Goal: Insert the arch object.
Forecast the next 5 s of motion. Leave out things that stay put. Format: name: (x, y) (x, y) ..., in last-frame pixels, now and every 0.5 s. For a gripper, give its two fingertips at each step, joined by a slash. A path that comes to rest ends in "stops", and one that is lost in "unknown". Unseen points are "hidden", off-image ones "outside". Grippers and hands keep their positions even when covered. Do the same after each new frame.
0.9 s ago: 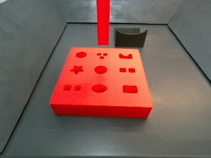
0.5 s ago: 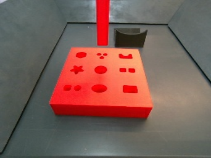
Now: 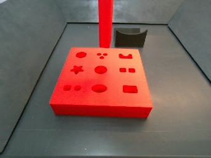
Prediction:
red arch peg: (105, 20) (113, 14) (125, 10) (134, 18) (134, 23) (136, 24) (132, 26) (132, 31) (131, 31) (128, 38) (125, 45)
gripper: outside outside outside outside (140, 8)/(133, 4) (141, 12)/(139, 7) (133, 15)/(133, 10) (134, 21)/(133, 15) (134, 21)/(132, 16) (128, 28)/(127, 22) (127, 41)/(126, 35)

